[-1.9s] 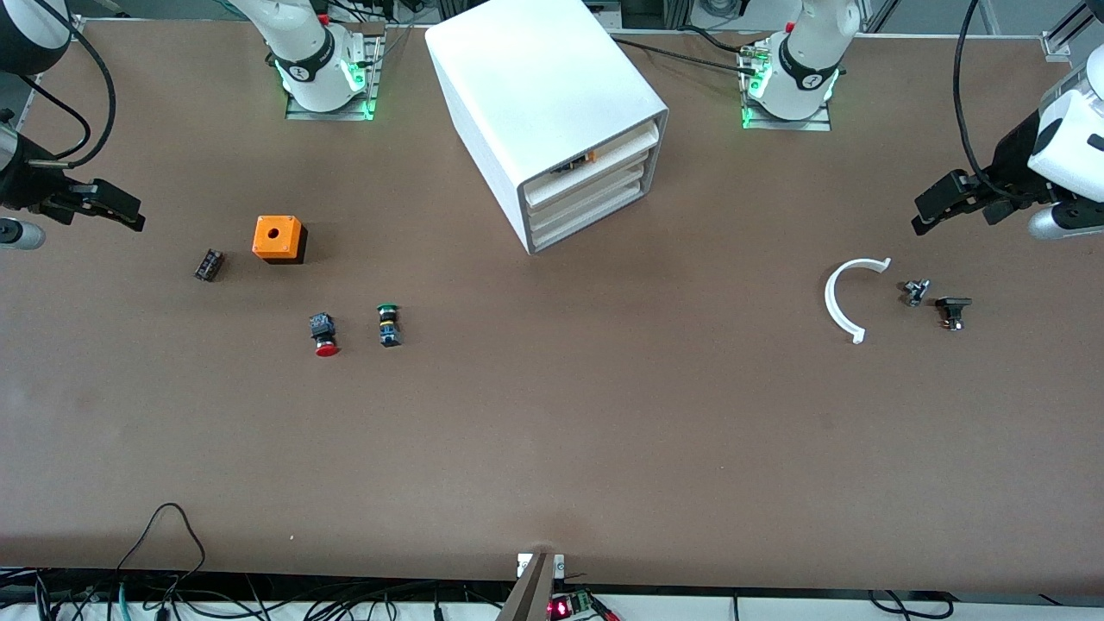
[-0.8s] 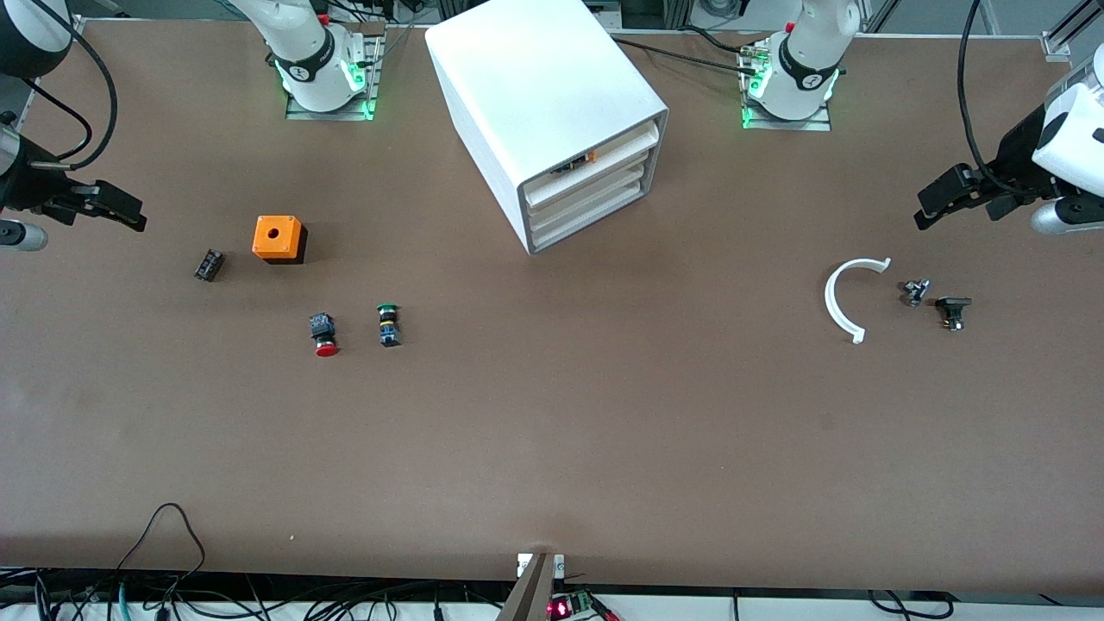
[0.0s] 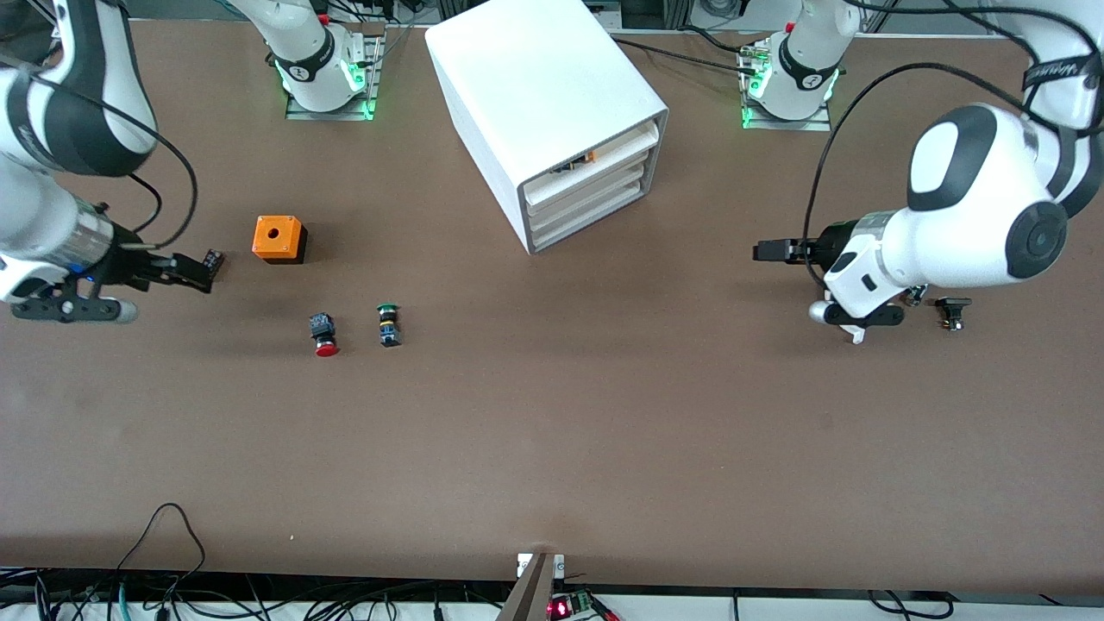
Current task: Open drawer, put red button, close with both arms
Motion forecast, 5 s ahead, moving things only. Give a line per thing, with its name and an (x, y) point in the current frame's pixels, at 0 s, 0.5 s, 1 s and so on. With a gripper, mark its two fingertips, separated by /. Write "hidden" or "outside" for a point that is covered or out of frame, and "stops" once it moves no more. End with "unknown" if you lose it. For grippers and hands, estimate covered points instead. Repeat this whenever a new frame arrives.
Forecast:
red push button: (324, 335) (324, 335) (324, 335) (324, 335) (324, 335) (324, 335) (303, 367) (339, 365) (412, 341) (491, 305) (552, 256)
white drawer: (562, 154) (562, 154) (563, 154) (566, 158) (569, 163) (573, 167) (602, 204) (614, 219) stops
robot's left gripper: (756, 252)/(804, 255) (665, 232)/(696, 233) (613, 194)/(642, 202) (609, 174)/(637, 182) (603, 165)/(624, 171) (624, 192)/(633, 194) (657, 231)/(663, 232) (713, 276)/(738, 281) (818, 240)/(863, 256) (911, 206)/(980, 222) (920, 216)/(992, 228)
robot's right gripper: (148, 285)/(205, 287) (250, 313)/(300, 307) (285, 326)/(330, 316) (296, 332)/(339, 321) (299, 334)/(340, 324) (311, 337)/(329, 333) (292, 368)/(312, 363) (292, 403)/(315, 392) (387, 366)/(408, 348) (486, 321)/(496, 298) (546, 256)/(546, 235)

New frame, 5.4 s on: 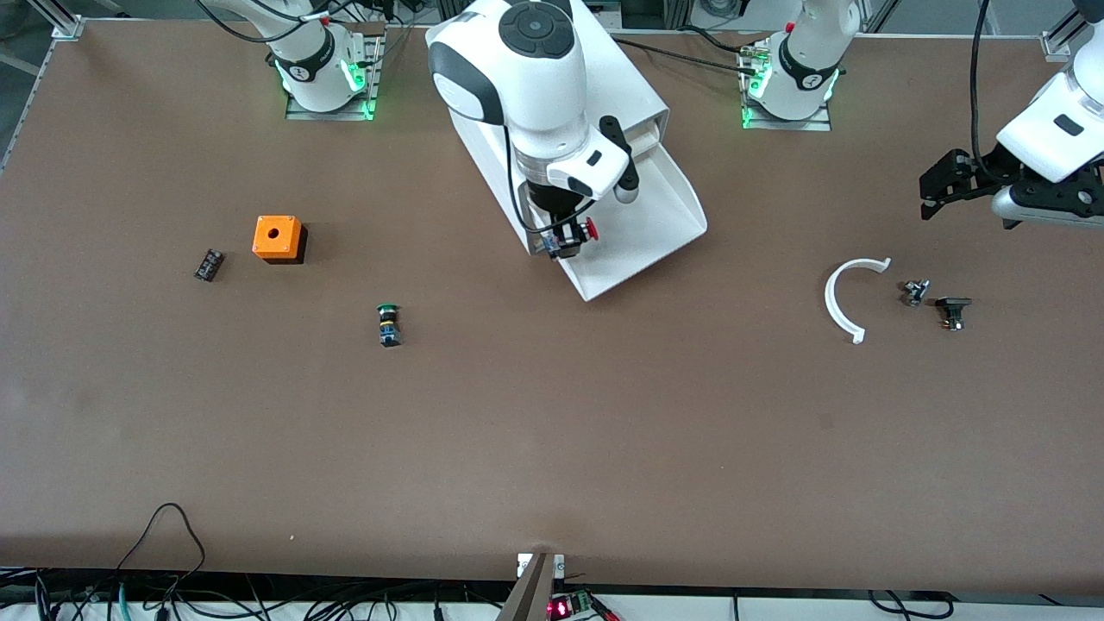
red push button: (573, 236) (602, 225) (609, 225) (611, 229) (611, 233) (611, 233) (611, 233) (611, 233) (611, 233) (601, 221) hidden
white drawer: (614, 219) (614, 219) (614, 219) (614, 219) (614, 219) (614, 219) (614, 219) (614, 219) (614, 219) (603, 204) (573, 167)
robot's left gripper: (926, 214)/(1001, 223) (923, 212)/(999, 220) (923, 212)/(999, 220) (923, 212)/(999, 220) (923, 212)/(999, 220) (895, 223)/(967, 234) (794, 272)/(855, 276) (720, 293)/(768, 284) (677, 289)/(720, 276) (648, 269)/(688, 252) (603, 207)/(646, 196)
robot's right gripper: (567, 256)/(562, 236) (604, 242)/(596, 224) (609, 241)/(600, 224) (610, 242)/(601, 225) (618, 250)/(602, 210) (595, 258)/(592, 212) (433, 306)/(468, 255) (310, 316)/(375, 294) (212, 298)/(278, 308) (139, 288)/(206, 301) (59, 279)/(128, 286)

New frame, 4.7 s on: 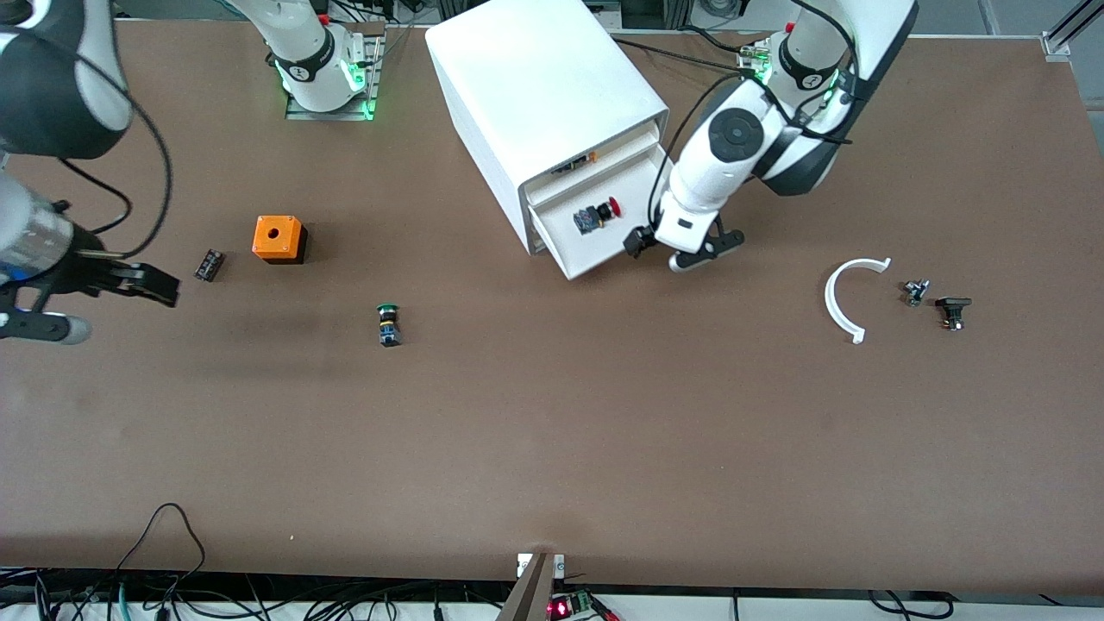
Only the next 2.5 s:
white drawer: (599, 198) (562, 154) stops
robot's left gripper: (635, 253)/(675, 236) (599, 198)/(643, 188) (654, 258)/(697, 242) (759, 249)/(815, 232) (848, 215)/(911, 195) (873, 230)/(934, 210)
robot's right gripper: (102, 290)/(172, 300) (63, 268)/(131, 276) (65, 262)/(133, 268) (66, 265)/(132, 272) (73, 252)/(137, 258) (65, 243)/(130, 249)

